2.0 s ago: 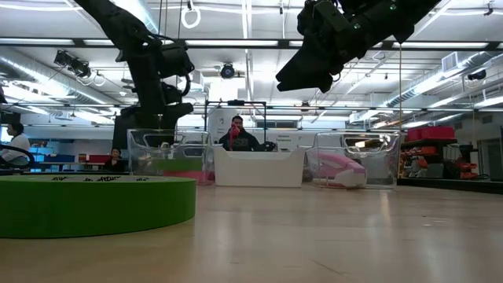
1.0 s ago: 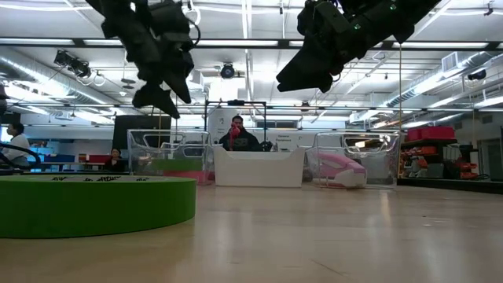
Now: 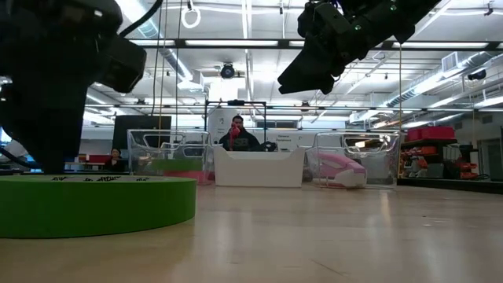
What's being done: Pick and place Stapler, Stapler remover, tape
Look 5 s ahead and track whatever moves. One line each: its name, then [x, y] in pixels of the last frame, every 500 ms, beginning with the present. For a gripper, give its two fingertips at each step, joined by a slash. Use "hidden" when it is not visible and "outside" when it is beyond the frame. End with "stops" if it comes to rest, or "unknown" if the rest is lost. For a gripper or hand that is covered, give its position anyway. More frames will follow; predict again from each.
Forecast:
green tape roll: [86, 206] [93, 208] [76, 184] [111, 152] [160, 90] [168, 84] [182, 111] [182, 128] [179, 143] [176, 155] [176, 155]
robot's left gripper: [55, 171]/[66, 153] [58, 206]/[73, 193] [91, 209]/[93, 206] [127, 188]/[128, 187] [166, 91]/[167, 92] [165, 79]/[167, 82] [175, 108]/[179, 108] [172, 137]/[177, 136] [168, 138]/[182, 138] [174, 108]/[184, 104] [158, 58]/[164, 43]

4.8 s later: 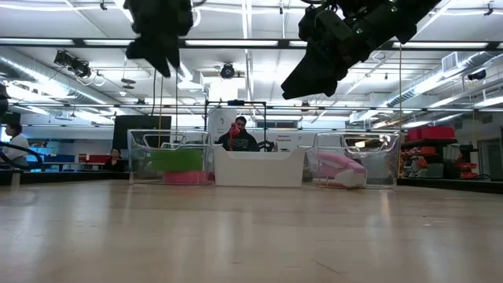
grey staple remover: hidden hidden hidden hidden hidden hidden hidden [24, 203] [155, 139] [237, 93] [244, 89]
robot's left gripper: [169, 77]/[177, 67] [111, 21]/outside outside outside outside outside outside outside [168, 158]/[165, 159] [231, 91]/[231, 94] [236, 87]/[237, 90]
robot's right gripper: [282, 89]/[284, 97] [282, 88]/[283, 96] [280, 86]/[282, 94] [279, 84]/[281, 93] [279, 84]/[281, 93] [279, 84]/[281, 93] [279, 84]/[281, 93] [279, 84]/[281, 92] [279, 84]/[281, 93] [279, 83]/[281, 92] [269, 63]/[271, 75]

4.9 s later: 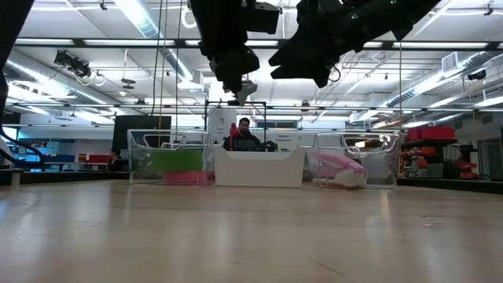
grey staple remover: [244, 91] [245, 82] [245, 71] [245, 63] [245, 63] [244, 70] [251, 90] [265, 108] [272, 126] hidden hidden
robot's left gripper: [235, 89]/[236, 91] [244, 77]/[245, 80] [237, 67]/[238, 70] [237, 61]/[238, 64] [238, 61]/[239, 64] [236, 59]/[240, 65] [215, 60]/[217, 67] [198, 61]/[201, 68] [204, 56]/[207, 63] [206, 55]/[209, 61] [209, 39]/[213, 45]
robot's right gripper: [270, 65]/[272, 77] [255, 53]/[257, 68] [251, 51]/[255, 69] [254, 55]/[257, 74] [253, 54]/[254, 65] [254, 58]/[254, 59] [260, 83]/[260, 83] [275, 96]/[275, 97] [278, 117]/[279, 118] [271, 113]/[278, 118] [263, 29]/[264, 44]

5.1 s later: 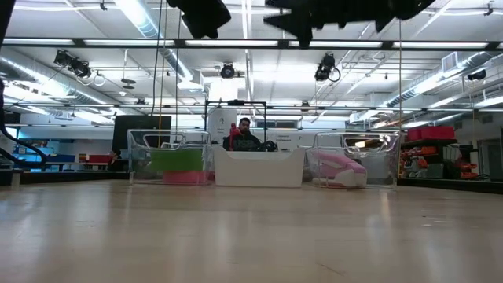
robot's left gripper: [209, 32]/[212, 38] [196, 18]/[199, 23] [214, 38]/[219, 37] outside outside outside outside outside [227, 12]/[230, 2] [161, 92]/[163, 85] [139, 81]/[139, 73]
robot's right gripper: [265, 8]/[264, 24] outside outside outside outside outside outside outside [410, 20]/[396, 35] stops

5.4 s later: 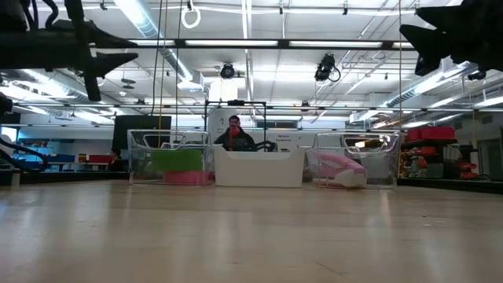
robot's left gripper: [137, 53]/[136, 44] [137, 54]/[137, 45] [137, 55]/[137, 46] [137, 54]/[137, 45] [136, 74]/[133, 69] [118, 56]/[109, 53] [107, 49]/[96, 45] [119, 54]/[110, 51] stops
robot's right gripper: [418, 13]/[400, 28] [423, 11]/[404, 28] [415, 46]/[398, 56] [415, 54]/[398, 66] stops

